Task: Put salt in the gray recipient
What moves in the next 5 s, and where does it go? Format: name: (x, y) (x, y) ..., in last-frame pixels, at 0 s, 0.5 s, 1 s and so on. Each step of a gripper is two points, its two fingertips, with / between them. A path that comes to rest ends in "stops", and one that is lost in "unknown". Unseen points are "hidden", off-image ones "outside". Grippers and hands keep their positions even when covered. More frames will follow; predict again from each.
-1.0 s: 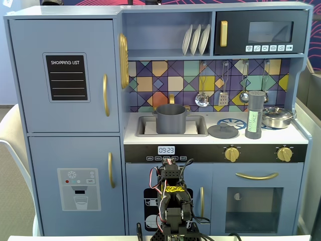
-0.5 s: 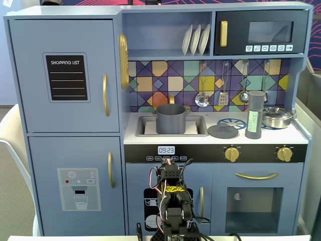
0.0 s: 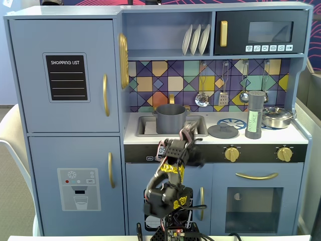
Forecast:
gray salt shaker with green label: (255, 115) (255, 115) (255, 115) (255, 115) (254, 113) (227, 103) (183, 90) (156, 81) stops
black robot gripper: (196, 137)/(192, 135) (241, 123)/(219, 116) (258, 115)/(232, 110) (266, 114)/(244, 110) (265, 110)/(245, 106) (236, 99)/(222, 100) (190, 83)/(183, 93) (162, 73)/(157, 88) (161, 72)/(153, 86) stops

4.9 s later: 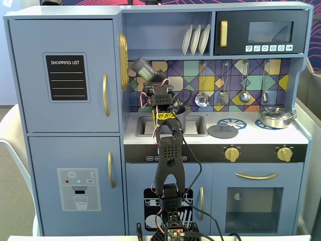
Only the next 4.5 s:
gray salt shaker with green label: (154, 80) (152, 78) (170, 85) (217, 74) (249, 96) (252, 106) (255, 115) stops
black robot gripper: (161, 72)/(152, 86) (160, 70)/(150, 83) (175, 79)/(166, 87) (223, 76)/(210, 68) (260, 92)/(240, 90) (263, 102)/(244, 99) (266, 111)/(247, 108) (231, 116)/(218, 113) (196, 121)/(188, 119) (175, 124)/(171, 122)

